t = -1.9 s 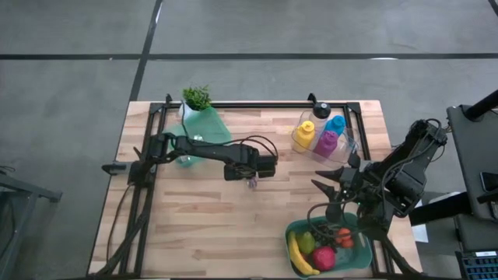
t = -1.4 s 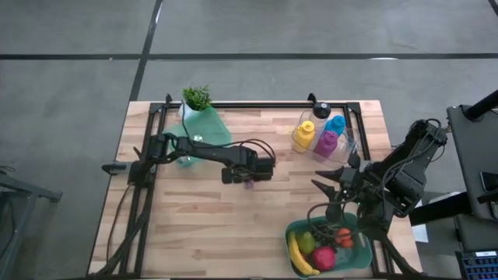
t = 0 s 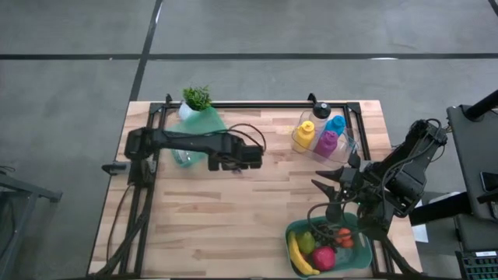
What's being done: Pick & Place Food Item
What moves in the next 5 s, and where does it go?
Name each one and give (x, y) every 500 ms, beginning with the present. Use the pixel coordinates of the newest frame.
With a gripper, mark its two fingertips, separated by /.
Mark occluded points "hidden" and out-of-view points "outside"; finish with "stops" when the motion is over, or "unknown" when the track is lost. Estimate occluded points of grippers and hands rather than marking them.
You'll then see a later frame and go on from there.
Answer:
small jar with pink contents: (237, 164) hidden hidden hidden hidden (210, 135) (209, 136) (209, 137) (210, 137) stops
robot's left gripper: (235, 164)/(241, 163) (214, 137)/(221, 137) (209, 123)/(215, 121) (212, 129)/(216, 126) (210, 135)/(215, 132) (208, 138)/(213, 135) (207, 139)/(212, 136) (207, 139)/(214, 135) (207, 137)/(218, 132) (207, 123)/(218, 117) (207, 105)/(218, 104)

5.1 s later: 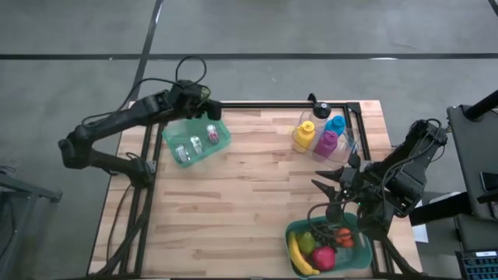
robot's left gripper: (210, 103)/(221, 105) (237, 109)/(241, 114) (242, 116)/(242, 117) (231, 116)/(231, 116) (207, 129)/(207, 129) (196, 136)/(196, 136) (189, 140)/(189, 140) (193, 142)/(193, 142) (195, 146)/(195, 146) stops

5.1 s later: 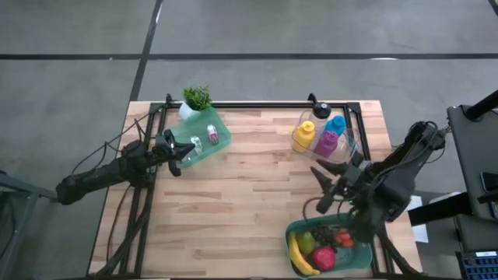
robot's right gripper: (311, 169)/(316, 162) (320, 164)/(323, 159) (331, 153)/(334, 149) (338, 143)/(340, 139) (343, 135)/(344, 133) (338, 141)/(340, 139) (333, 166)/(333, 162) (338, 178)/(337, 172) (341, 194)/(341, 186) (339, 234)/(335, 224) (356, 241)/(348, 233)

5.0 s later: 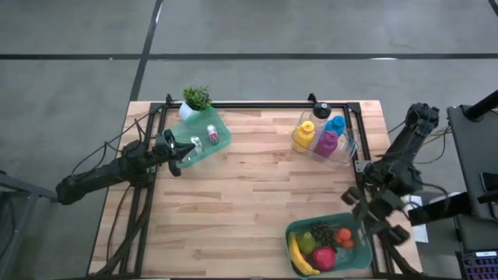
robot's right gripper: (356, 241)/(348, 233) (355, 217)/(348, 211) (352, 208)/(346, 201) (351, 215)/(344, 208) stops

